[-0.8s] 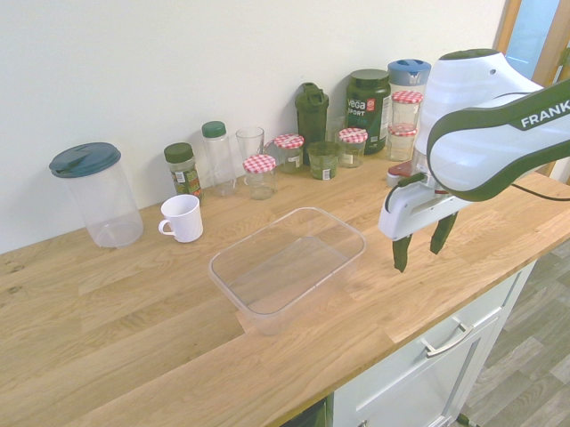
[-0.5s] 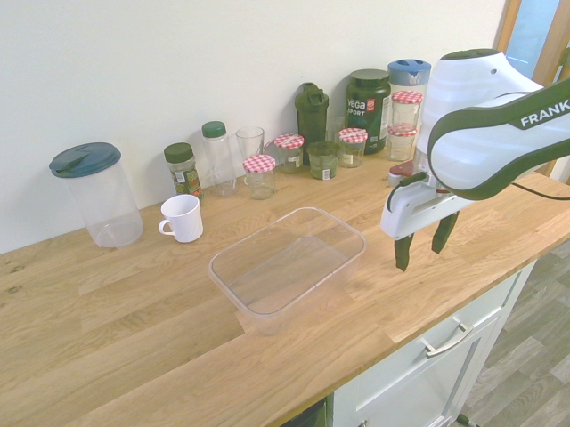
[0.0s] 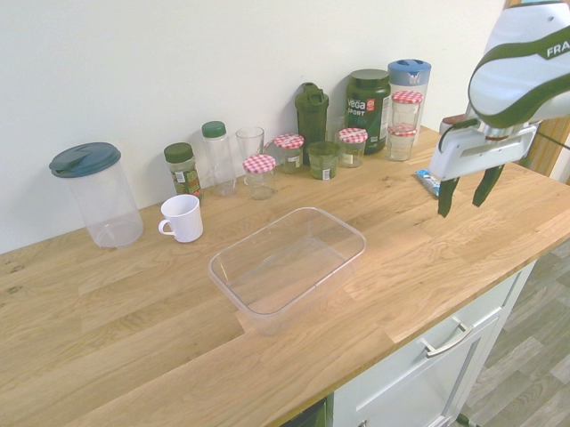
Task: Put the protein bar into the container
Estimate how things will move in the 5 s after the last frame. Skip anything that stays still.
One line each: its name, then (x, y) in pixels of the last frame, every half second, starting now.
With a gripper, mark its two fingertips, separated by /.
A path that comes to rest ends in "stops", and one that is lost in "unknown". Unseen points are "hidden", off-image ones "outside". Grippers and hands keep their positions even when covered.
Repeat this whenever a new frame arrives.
blue wrapped protein bar: (434, 183) (434, 183) (434, 183) (434, 183) (434, 183) (434, 183) (430, 180) (416, 170) (403, 159) (366, 164) (323, 213)
robot gripper: (444, 216)/(476, 206) (449, 182)/(481, 176) (435, 185)/(464, 182) (431, 187)/(461, 183) (428, 188)/(457, 183) (427, 189)/(451, 185) (426, 188)/(443, 185) (414, 178)/(429, 174) (401, 168)/(415, 164) (365, 175)/(378, 168) (319, 220)/(332, 213)

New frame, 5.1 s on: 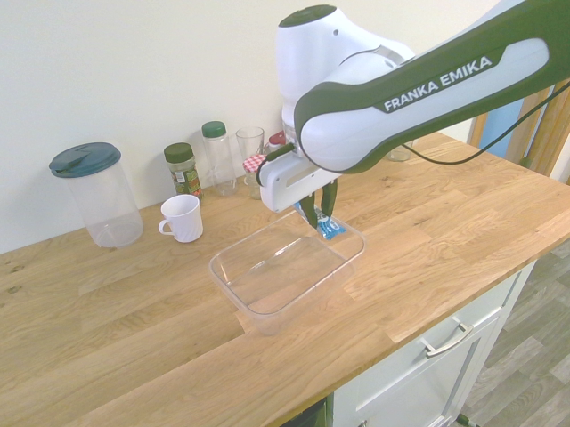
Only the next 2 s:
blue wrapped protein bar: (319, 220) (316, 234) (314, 242) (312, 250) (310, 257)
robot gripper: (314, 227)/(327, 219) (314, 241)/(324, 232) (310, 247)/(323, 237) (307, 252)/(322, 242) (304, 257)/(321, 246)

